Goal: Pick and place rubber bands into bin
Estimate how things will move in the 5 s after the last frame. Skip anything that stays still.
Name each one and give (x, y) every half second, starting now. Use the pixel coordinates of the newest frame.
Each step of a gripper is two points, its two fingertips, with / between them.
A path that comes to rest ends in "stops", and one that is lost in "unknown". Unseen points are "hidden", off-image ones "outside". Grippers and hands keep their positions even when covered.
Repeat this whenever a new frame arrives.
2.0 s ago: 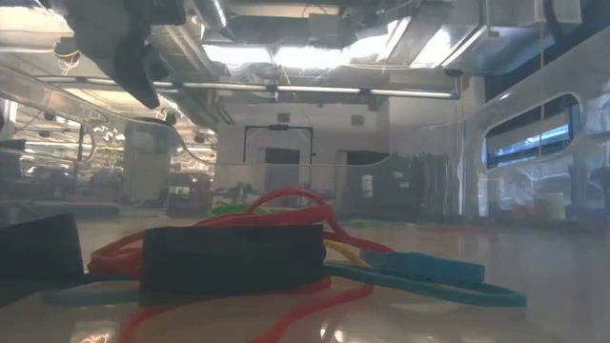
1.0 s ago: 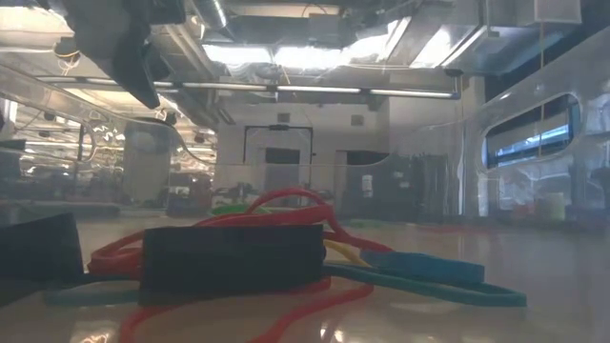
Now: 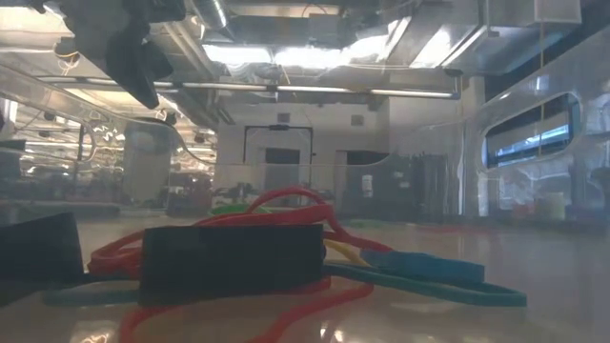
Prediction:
yellow rubber band: hidden (319, 110) (380, 190) (356, 267) (351, 276) stops
wide green rubber band: hidden hidden hidden hidden hidden hidden hidden hidden (160, 83) (276, 31) (237, 179)
robot's left gripper: (154, 107)/(154, 106) (152, 106)/(152, 106) (159, 107)/(159, 107) (162, 109)/(160, 107) (124, 135)/(114, 129) (51, 190)/(26, 190) (40, 233)/(7, 236) (47, 220)/(47, 220) (180, 83)/(179, 83) (292, 44)/(292, 44) (238, 168)/(233, 160)
robot's right gripper: outside outside (413, 145)/(413, 145) (373, 64)/(401, 96) outside outside outside outside outside outside outside

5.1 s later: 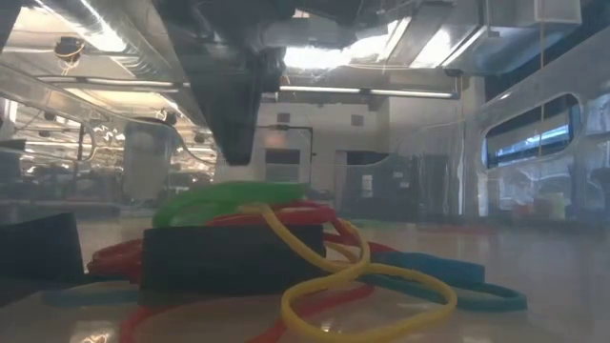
robot's left gripper: (240, 163)/(234, 152) (274, 11)/(274, 8) (193, 50)/(193, 50) (154, 63)/(154, 63) (160, 67)/(160, 67) (163, 69)/(162, 69) (163, 70)/(163, 69) (163, 70)/(163, 70) (158, 68)/(158, 68) stops
robot's right gripper: outside outside outside outside outside outside outside (378, 24)/(378, 24) (269, 27)/(290, 60) (344, 44)/(350, 58) (337, 145)/(338, 146)

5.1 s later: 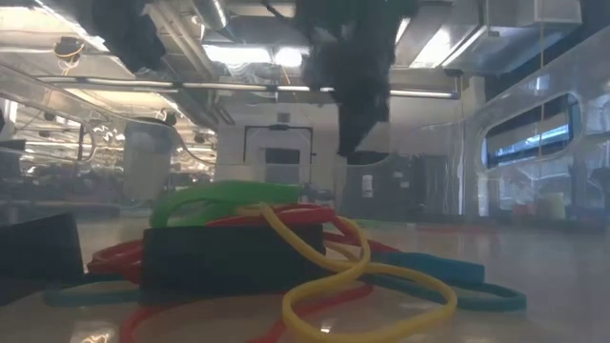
red rubber band: hidden hidden hidden hidden hidden hidden (360, 143) (372, 144) (357, 216) (353, 234) (353, 236)
robot's left gripper: (161, 69)/(161, 69) (186, 85)/(186, 85) (194, 94)/(194, 93) (195, 95)/(195, 95) (196, 94)/(196, 94) (195, 93)/(195, 93) (195, 93)/(195, 93) (194, 92)/(194, 92) (194, 90)/(194, 90) (202, 89)/(202, 88) (236, 139)/(237, 137)
robot's right gripper: (342, 153)/(342, 154) (411, 206)/(415, 206) (430, 238)/(434, 237) (410, 200)/(410, 200) (381, 71)/(381, 71) outside (344, 12)/(344, 12) (377, 67)/(387, 79) (382, 65)/(403, 94) (448, 25)/(448, 26) (518, 119)/(518, 119)

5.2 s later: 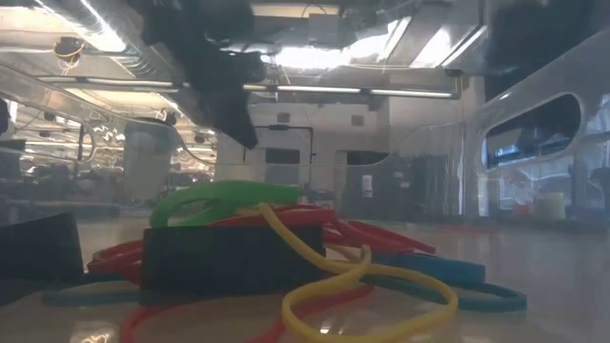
red rubber band: hidden hidden hidden hidden hidden hidden hidden (355, 93) (325, 134) (296, 176) (284, 192)
robot's left gripper: (254, 148)/(256, 146) (312, 169)/(318, 168) (303, 207)/(307, 208) (304, 218)/(307, 220) (293, 212)/(294, 212) (306, 128)/(306, 128) (323, 53)/(323, 52) outside (282, 39)/(282, 39) (216, 171)/(227, 160) (293, 25)/(307, 7)
robot's right gripper: (527, 144)/(527, 144) (518, 154)/(518, 154) (511, 146)/(511, 147) (496, 140)/(496, 142) (497, 142)/(497, 143) (507, 144)/(507, 145) stops

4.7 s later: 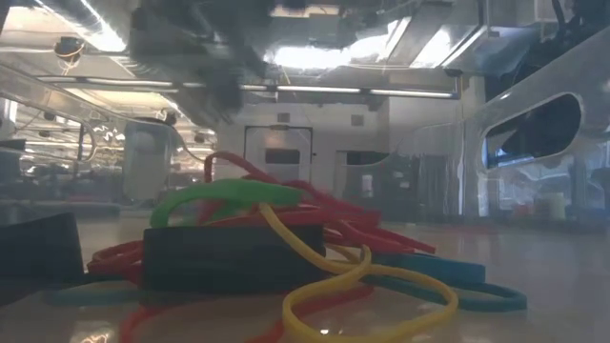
yellow rubber band: (352, 280) (352, 280) (352, 280) (352, 280) (358, 280) (387, 279) stops
wide green rubber band: (224, 203) (224, 203) (224, 203) (224, 203) (227, 203) (244, 204) stops
red rubber band: (353, 236) (353, 236) (353, 236) (353, 236) (355, 236) (370, 235) stops
red rubber band: (284, 192) (284, 192) (284, 192) (284, 192) (287, 193) (303, 196) (303, 196) (303, 196) (303, 196) (302, 197) (288, 203)
wide green rubber band: hidden hidden hidden hidden hidden hidden hidden hidden hidden (311, 43) (315, 189)
robot's left gripper: (232, 113)/(251, 88) (263, 59)/(274, 52) (248, 147)/(264, 147) (221, 203)/(240, 206) (215, 212)/(234, 215) (217, 227)/(231, 228) (226, 214)/(227, 214) (250, 127)/(250, 127) (271, 79)/(271, 79) (294, 74)/(294, 74) (238, 171)/(253, 159)
robot's right gripper: (509, 145)/(508, 146) (509, 145)/(508, 146) (506, 144)/(506, 146) (494, 144)/(494, 145) (492, 143)/(492, 144) (492, 143)/(492, 145) (493, 144)/(493, 145) (495, 148)/(495, 149) (498, 154)/(498, 155) (500, 157)/(500, 158) (505, 159)/(504, 160)

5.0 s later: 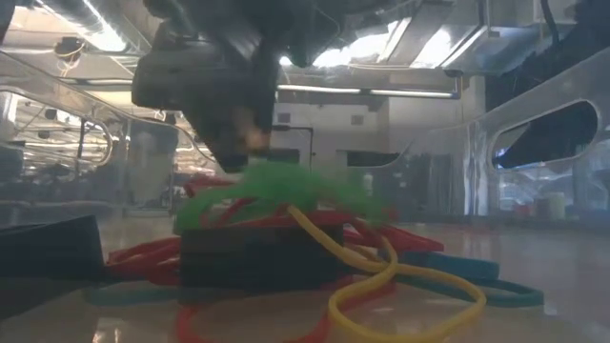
teal rubber band: hidden hidden hidden hidden hidden hidden hidden hidden hidden (297, 115) (274, 152)
robot's left gripper: (238, 171)/(253, 159) (221, 78)/(235, 59) (183, 101)/(183, 101) (150, 133)/(150, 133) (159, 115)/(159, 114) (171, 117)/(171, 117) (172, 117)/(172, 117) (171, 117)/(171, 117) (171, 108)/(171, 108) stops
robot's right gripper: (505, 159)/(504, 160) (502, 155)/(502, 156) (474, 100)/(474, 101) (423, 119)/(423, 120) (418, 187)/(432, 188) (408, 223)/(428, 224) (416, 232)/(417, 232) (416, 150)/(416, 150) (372, 32)/(372, 32) outside (350, 131)/(354, 133)

